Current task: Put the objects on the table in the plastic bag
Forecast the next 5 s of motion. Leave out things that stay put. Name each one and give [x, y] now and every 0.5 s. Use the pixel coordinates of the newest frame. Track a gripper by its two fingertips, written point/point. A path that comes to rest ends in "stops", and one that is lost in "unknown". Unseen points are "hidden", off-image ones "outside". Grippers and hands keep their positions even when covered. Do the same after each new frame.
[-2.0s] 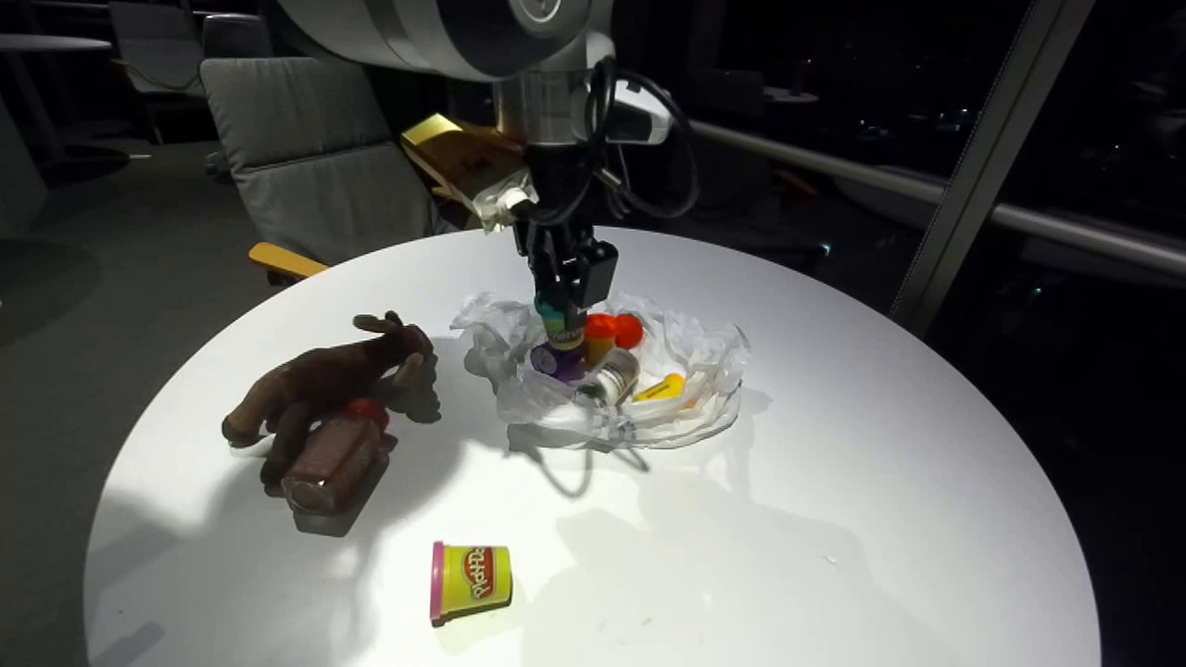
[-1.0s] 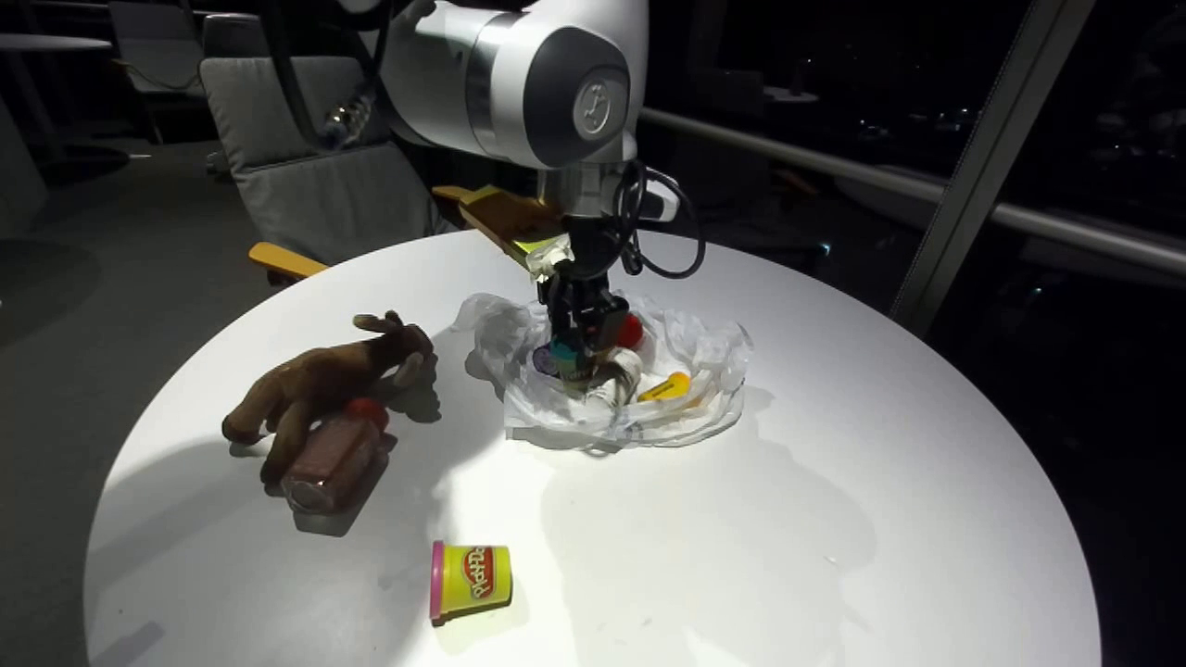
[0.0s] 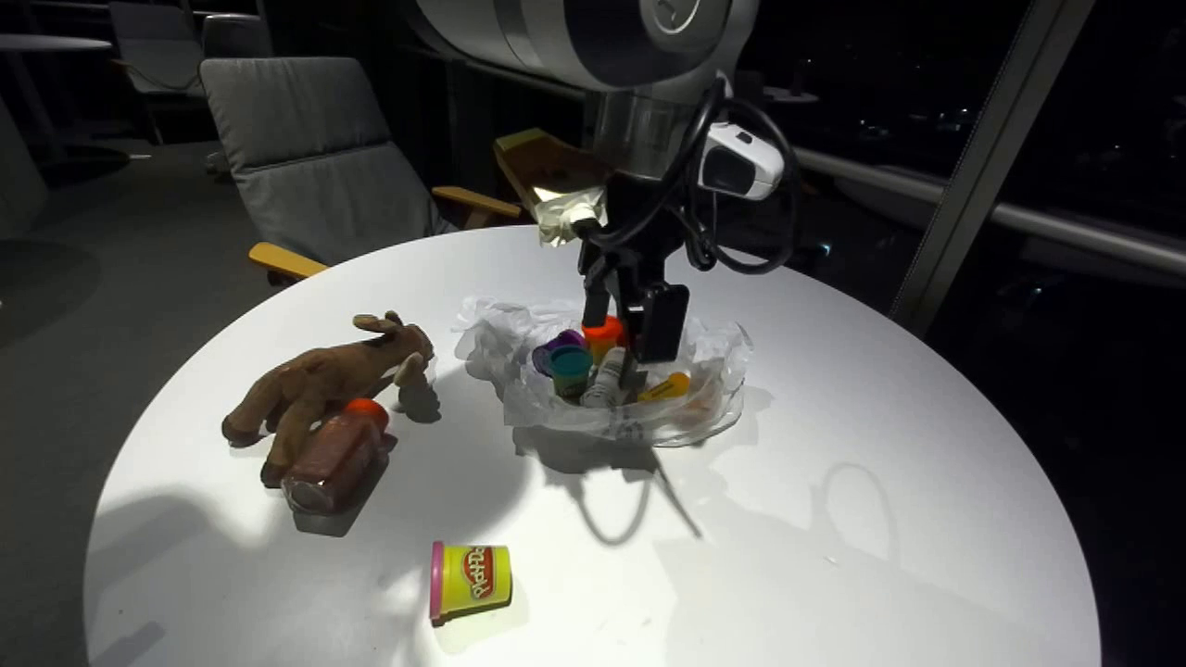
Play-Doh tub with pink lid: [469, 580] [469, 580] [469, 580] [469, 580] [469, 580] [475, 555] [494, 478] [528, 371] [566, 290] [582, 302] [599, 313]
gripper: [633, 387]/[596, 331] [553, 461]/[533, 382] [472, 539]/[466, 439] [433, 610]/[432, 496] [438, 625]/[432, 512] [447, 644]/[439, 548] [465, 595]/[458, 533] [525, 360]/[503, 320] [592, 307]/[568, 276] [620, 325]/[600, 294] [612, 329]/[582, 279]

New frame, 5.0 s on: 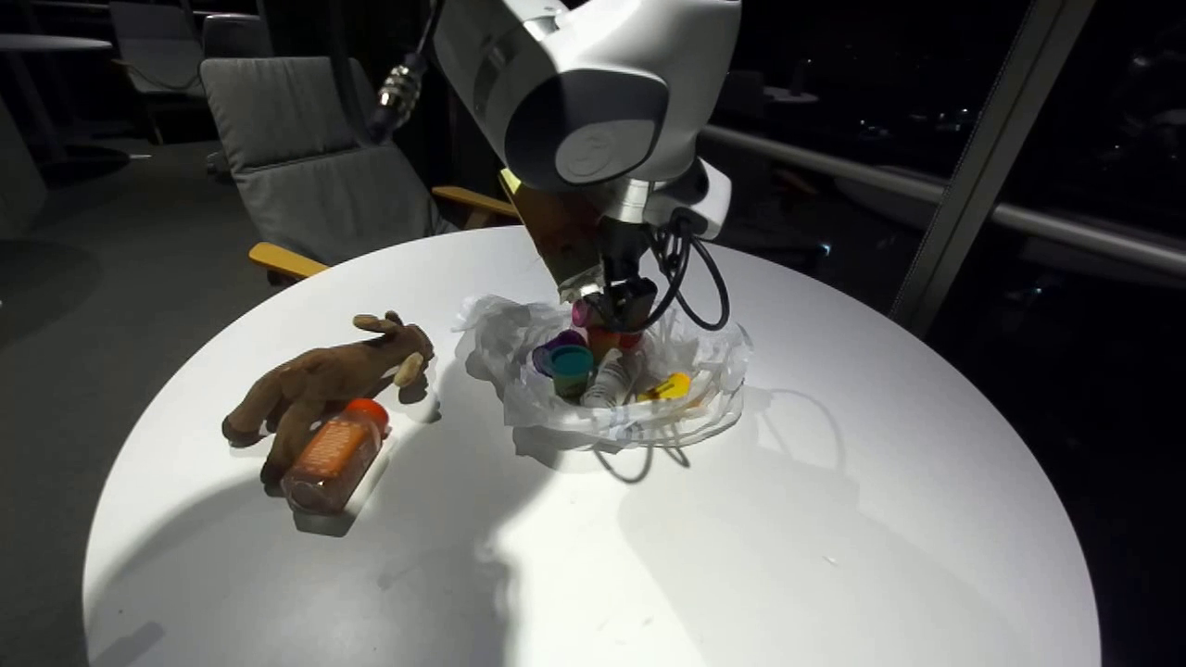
spice jar with red cap: [335, 458] [335, 458] [335, 458] [335, 458] [335, 458] [335, 458] [340, 451] [379, 398] [513, 329] [619, 320] [643, 363]
gripper: [612, 329]/[582, 279] [632, 264]/[601, 206] [543, 247]/[503, 184] [380, 357]/[312, 297] [363, 469]/[269, 438] [376, 454]/[275, 450] [358, 468]/[294, 469] [385, 431]/[337, 427] [543, 320]/[497, 315] [645, 319]/[603, 310] [671, 369]/[633, 357]

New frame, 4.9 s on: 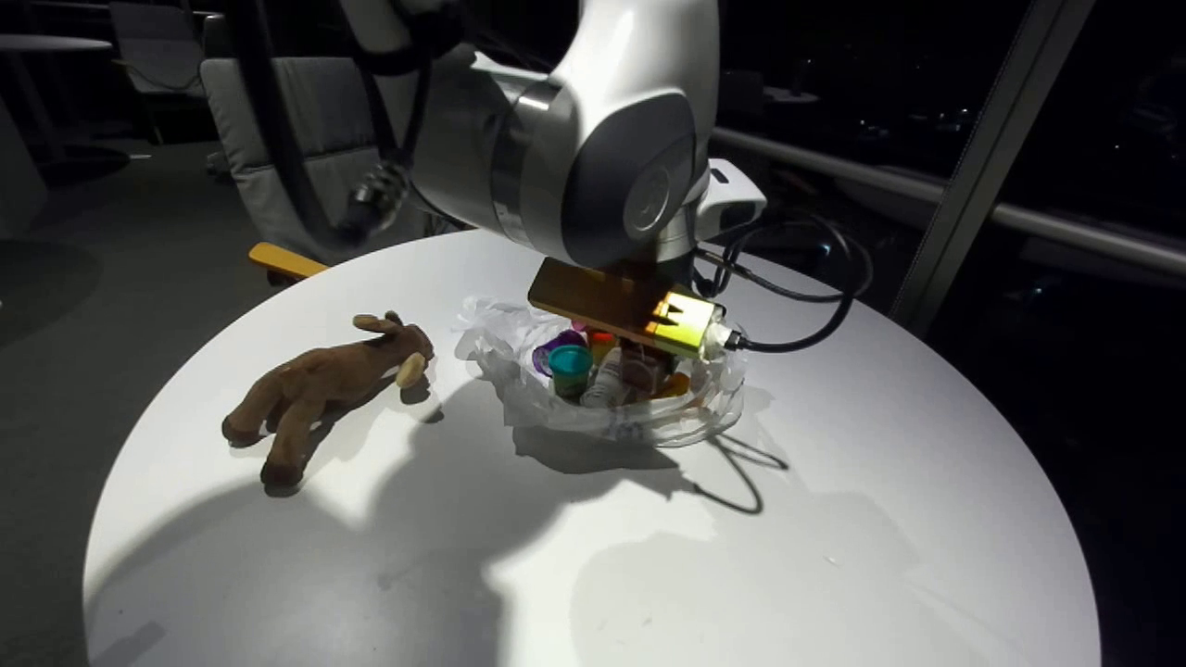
brown plush animal: [328, 387] [328, 387] [328, 387] [328, 387] [328, 387] [328, 387] [328, 388] [340, 379] [376, 349] [448, 223] [557, 192]
gripper: [669, 367]/[630, 355] [671, 362]/[629, 347] [673, 318]/[606, 289] [599, 269]/[533, 230] [421, 302]/[360, 259] [348, 365]/[287, 323] [344, 380]/[279, 343] [345, 383]/[303, 360] [379, 360]/[370, 355] [448, 217]/[440, 211] [581, 160]/[573, 153]

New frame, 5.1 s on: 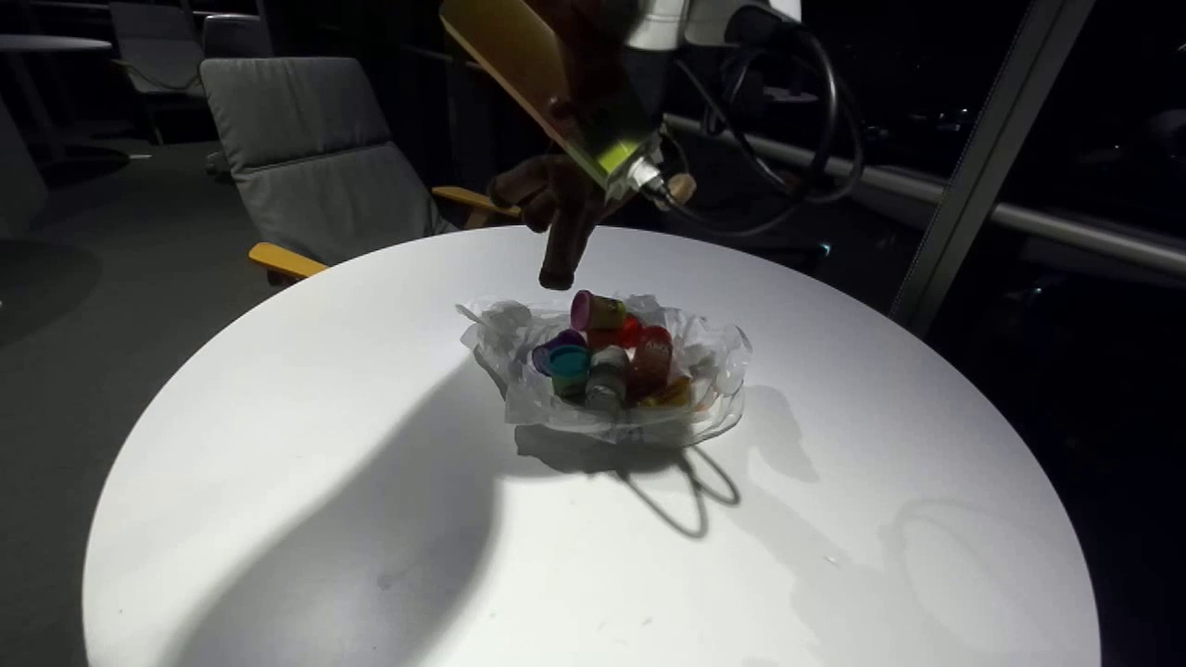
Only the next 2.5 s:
brown plush animal: [587, 193] [588, 251] [589, 309] [600, 321] [611, 332] [619, 341]
gripper: [595, 183]/[588, 175] [609, 265]/[603, 258] [595, 301]/[589, 294] [607, 336]/[586, 307] [671, 308]/[615, 251] [698, 312]/[618, 257]

